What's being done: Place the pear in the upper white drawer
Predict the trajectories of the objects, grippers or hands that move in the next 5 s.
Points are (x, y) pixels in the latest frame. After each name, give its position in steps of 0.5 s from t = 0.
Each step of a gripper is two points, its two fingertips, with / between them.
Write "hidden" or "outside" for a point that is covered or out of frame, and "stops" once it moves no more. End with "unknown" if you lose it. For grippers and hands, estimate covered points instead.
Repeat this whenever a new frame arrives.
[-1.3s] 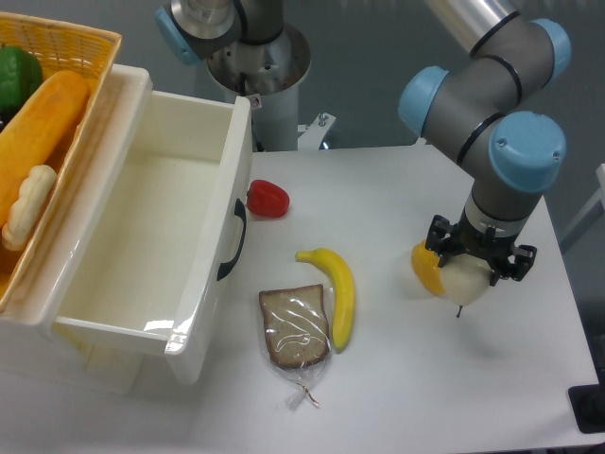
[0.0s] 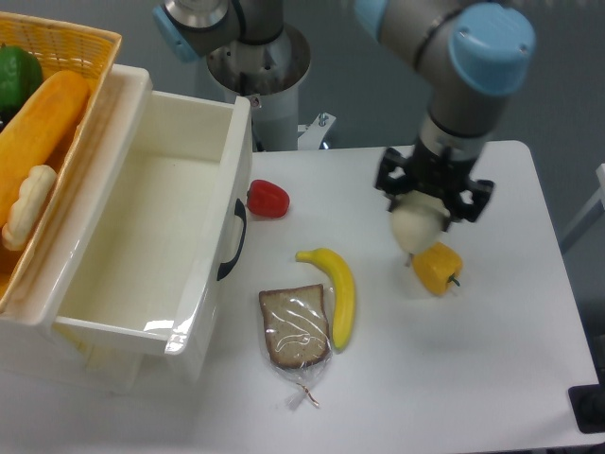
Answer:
pale pear: (418, 222) (321, 193) (237, 184) (202, 192) (180, 203) (158, 215) (157, 219) (158, 221) (159, 223) (160, 224) (166, 232)
gripper: (421, 220)/(417, 218) (325, 185)/(322, 184) (232, 179)/(228, 177) (186, 188)/(182, 185) (170, 196)/(166, 193) (165, 211)/(160, 207) (164, 218)/(156, 211) (166, 222)/(159, 213) (170, 226)/(156, 207) (172, 230)/(155, 203) (178, 236)/(149, 187)

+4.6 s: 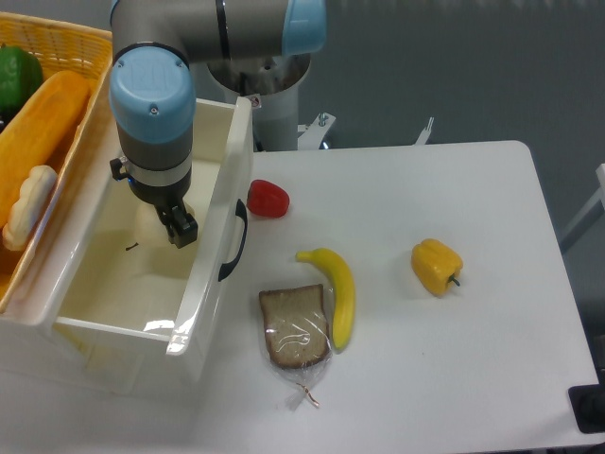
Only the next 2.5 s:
pale pear: (161, 224) (167, 234) stops
gripper: (173, 232)/(154, 200) (178, 235)/(149, 186) (184, 217)/(150, 170) (269, 207)/(214, 174) (401, 225)/(342, 204) (454, 265)/(397, 247)

